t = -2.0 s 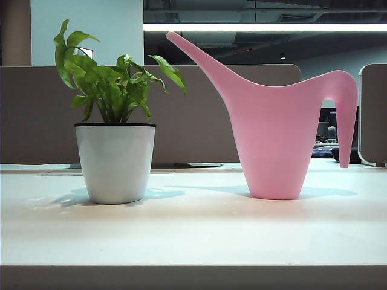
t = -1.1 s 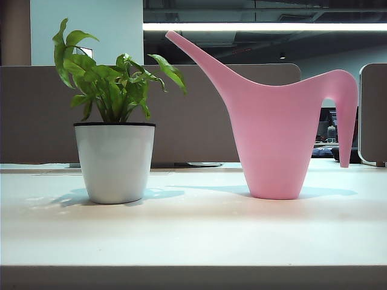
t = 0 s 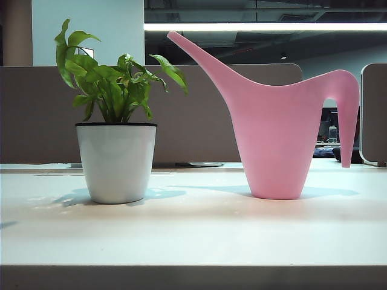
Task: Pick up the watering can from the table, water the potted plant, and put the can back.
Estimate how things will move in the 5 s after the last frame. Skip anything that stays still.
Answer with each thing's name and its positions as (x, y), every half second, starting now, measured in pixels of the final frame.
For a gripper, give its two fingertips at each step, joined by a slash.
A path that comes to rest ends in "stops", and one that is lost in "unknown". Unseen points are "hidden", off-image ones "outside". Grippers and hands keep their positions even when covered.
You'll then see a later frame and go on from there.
pink watering can: (273, 123) (273, 123) (273, 123) (273, 123) (273, 123) (273, 123) (273, 123) (277, 123) (280, 123) stops
robot's right gripper: outside outside (359, 81)/outside (353, 107)/outside (341, 133)/(386, 137) (329, 127)/(371, 131) (326, 119)/(366, 121) (338, 126)/(365, 127) (343, 123)/(359, 124) (345, 123)/(358, 124) (345, 114)/(358, 114)

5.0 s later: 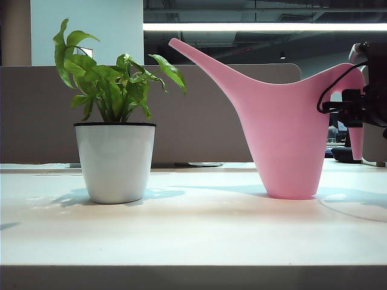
pink watering can: (283, 121) (283, 104) (278, 94) (276, 84) (278, 82) (279, 73) (279, 65) (275, 65) (278, 59) (284, 54) (283, 53)
robot's right gripper: (345, 114)/(358, 114) (344, 96)/(358, 96) (336, 70)/(349, 67) (323, 57)/(335, 51) (319, 45)/(329, 38) (318, 27)/(328, 19) (314, 17)/(323, 7) (307, 15)/(316, 5) (310, 6)/outside outside outside

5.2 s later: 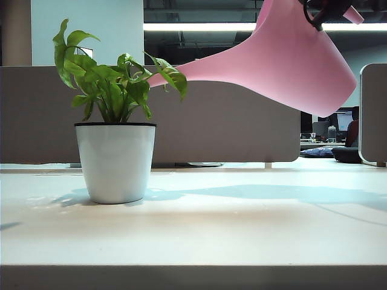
pink watering can: (283, 53) (280, 49) (280, 39) (281, 43) (282, 43) (282, 42) (280, 43) (282, 42) (281, 45) (277, 68) (270, 98)
robot's right gripper: outside outside outside outside outside outside outside (335, 3)/outside (340, 54)/(352, 54) (331, 67)/(343, 68) (325, 91)/(337, 92)

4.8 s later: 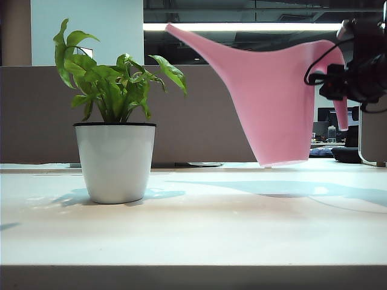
pink watering can: (272, 88) (268, 111) (268, 120) stops
robot's left gripper: outside outside outside outside outside outside outside outside outside outside (8, 23)/(9, 23)
robot's right gripper: (327, 89)/(339, 89) (321, 110)/(332, 111) (324, 122)/(335, 124) (322, 123)/(337, 125) (324, 120)/(347, 123) (319, 119)/(355, 124) (323, 117)/(358, 121) (357, 61)/(378, 63) outside outside outside

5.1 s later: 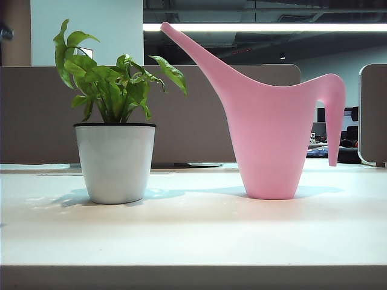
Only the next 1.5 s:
robot's left gripper: (7, 33)/(8, 33) outside outside outside

